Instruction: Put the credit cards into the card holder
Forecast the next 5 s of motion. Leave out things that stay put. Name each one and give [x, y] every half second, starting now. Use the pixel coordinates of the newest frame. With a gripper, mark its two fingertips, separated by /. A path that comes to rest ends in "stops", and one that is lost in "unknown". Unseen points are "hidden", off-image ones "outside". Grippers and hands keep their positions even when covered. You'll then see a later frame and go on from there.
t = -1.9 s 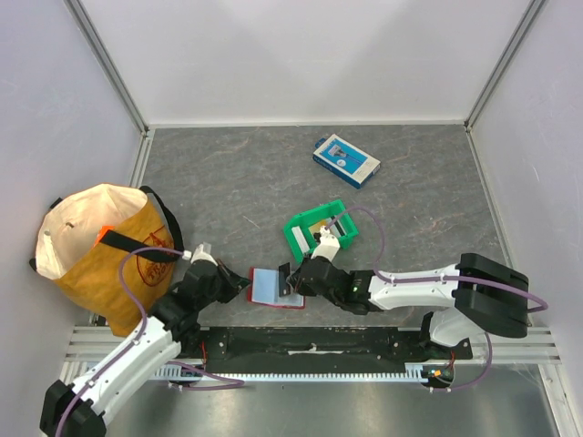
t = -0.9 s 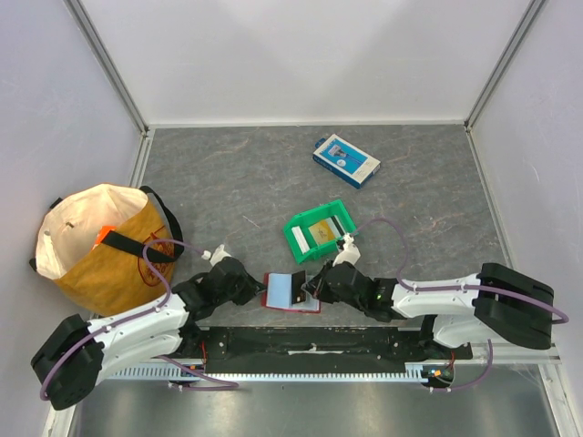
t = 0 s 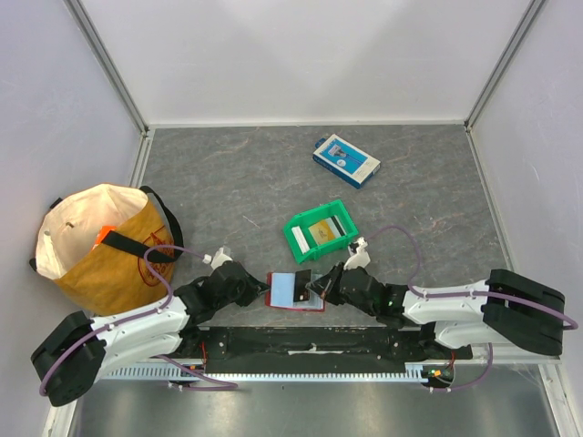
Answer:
black credit card: [302, 285] [302, 287] [301, 286] [300, 287] [299, 289] [296, 289] [286, 290] [286, 290] [282, 290] stops
robot's right gripper: [307, 286]/[307, 286] [307, 288]/[307, 288] [307, 286]/[307, 286] [305, 287]/[305, 287] [305, 289]/[305, 289] [301, 290]/[301, 290] [292, 292]/[292, 292] [290, 286]/[300, 289] [285, 290]/[288, 290] [283, 288]/[291, 287] [289, 265]/[307, 262]

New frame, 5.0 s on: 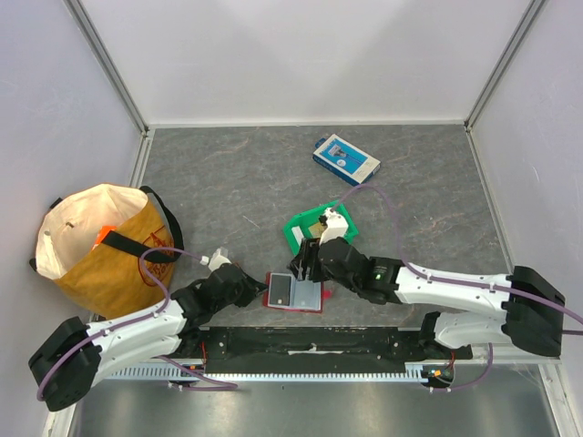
robot's left gripper: [266, 287]/[266, 287] [262, 285]/[262, 285] [264, 277]/[264, 277] [278, 273]/[278, 273] [296, 287]/[302, 287] [300, 300]/[309, 302] [295, 291]/[295, 291] [295, 288]/[295, 288] stops
robot's right gripper: [289, 265]/[306, 262] [318, 284]/[336, 285] [324, 288]/[324, 288] [320, 288]/[320, 288] [322, 286]/[322, 286] [322, 284]/[322, 284] [322, 284]/[322, 284] [320, 282]/[320, 282] [308, 284]/[308, 284] [298, 272]/[309, 272] [325, 284]/[325, 284]

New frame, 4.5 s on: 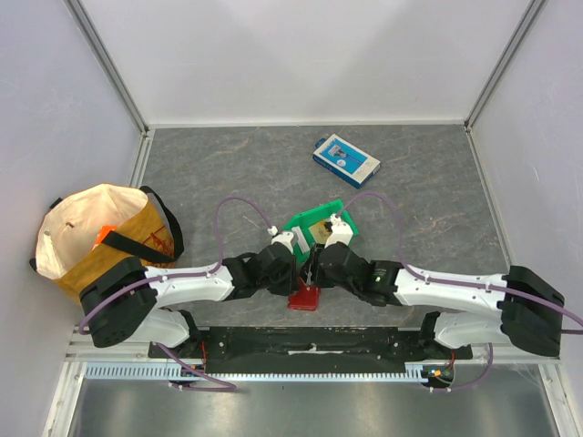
robot's right gripper: [299, 272]/[309, 271] [325, 285]/[325, 285] [317, 291]/[317, 291] [314, 289]/[314, 289] [316, 284]/[316, 284] [314, 287]/[314, 287] [312, 289]/[312, 289] [308, 287]/[308, 287] stops

